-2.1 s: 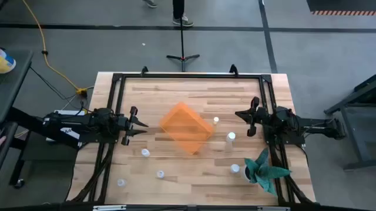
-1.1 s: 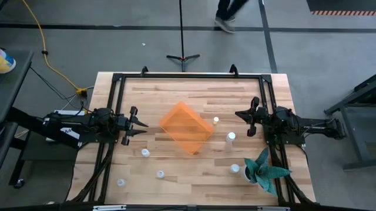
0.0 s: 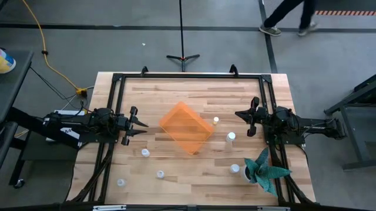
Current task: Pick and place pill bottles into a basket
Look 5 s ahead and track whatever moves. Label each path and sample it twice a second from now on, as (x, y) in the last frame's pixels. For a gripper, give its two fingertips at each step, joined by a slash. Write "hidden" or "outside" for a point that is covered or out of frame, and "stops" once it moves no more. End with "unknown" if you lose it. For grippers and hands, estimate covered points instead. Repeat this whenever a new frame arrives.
robot's left gripper: (148, 126)/(147, 132) (148, 126)/(147, 132) (148, 126)/(147, 132) (148, 126)/(147, 132) (148, 126)/(147, 132) (149, 123)/(148, 128) (149, 119)/(149, 124) (149, 118)/(149, 123) stops
robot's right gripper: (235, 113)/(235, 113) (235, 113)/(235, 113) (235, 113)/(235, 113) (235, 113)/(235, 113) (235, 112)/(235, 112) (235, 112)/(235, 112) (237, 105)/(239, 101) (233, 107)/(236, 98) (218, 110)/(220, 101) (212, 116)/(213, 107) (212, 120)/(213, 112)

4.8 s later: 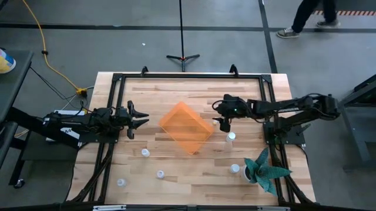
small cream-capped pill bottle: (216, 121) (216, 121) (216, 121) (215, 119) (212, 116) (204, 118) (202, 123) (200, 128) stops
robot's right gripper: (212, 118)/(213, 110) (213, 123)/(214, 115) (213, 123)/(214, 116) (213, 121)/(214, 117) (208, 113)/(209, 109) (201, 124)/(201, 120) (199, 132)/(199, 128) (198, 133)/(198, 128) (198, 132)/(198, 122) (223, 136)/(224, 127) (227, 140)/(228, 130)

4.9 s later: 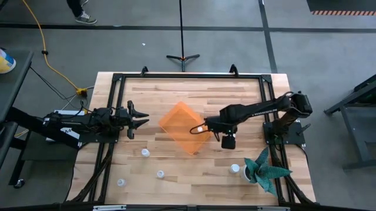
tall white pill bottle: (230, 138) hidden hidden hidden (210, 144) (199, 132) (189, 120) (195, 122) stops
robot's right gripper: (227, 139)/(228, 130) (230, 140)/(230, 131) (230, 141)/(230, 132) (231, 140)/(231, 134) (219, 146)/(218, 140) (190, 126)/(189, 120) (193, 121)/(191, 116) (197, 124)/(196, 117) (198, 119)/(197, 109) (206, 132)/(205, 122) (222, 162)/(221, 151)

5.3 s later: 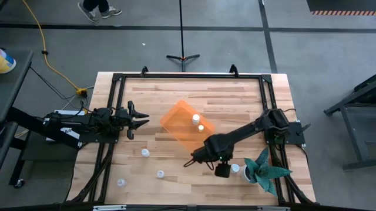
robot's right gripper: (229, 167)/(231, 156) (233, 172)/(235, 161) (233, 171)/(235, 161) (233, 172)/(235, 162) (235, 174)/(236, 164) (235, 172)/(236, 166) (225, 171)/(225, 165) (194, 137)/(192, 130) (190, 112)/(188, 106) (189, 115)/(187, 109) (193, 127)/(189, 122)

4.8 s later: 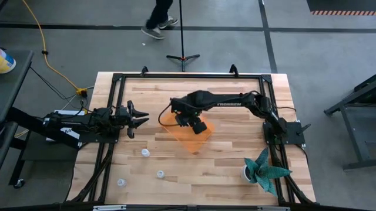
robot's right gripper: (190, 122)/(187, 117) (195, 132)/(192, 127) (195, 132)/(192, 127) (192, 128)/(187, 121) (188, 119)/(185, 113) (171, 124)/(169, 119) (163, 103)/(163, 99) (159, 104)/(159, 101) (207, 103)/(208, 101) (232, 109)/(232, 107) (232, 112)/(232, 110)

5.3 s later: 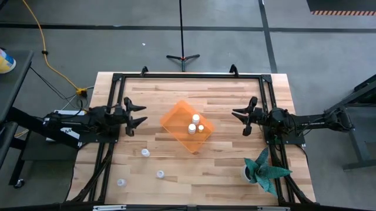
robot's left gripper: (146, 107)/(147, 118) (150, 122)/(144, 135) (157, 142)/(151, 152) (148, 151)/(148, 161) (146, 147)/(150, 155) (142, 151)/(149, 156) (141, 152)/(149, 157) (142, 150)/(148, 156) (150, 147)/(153, 152) (172, 116)/(173, 122) (179, 108)/(180, 113)

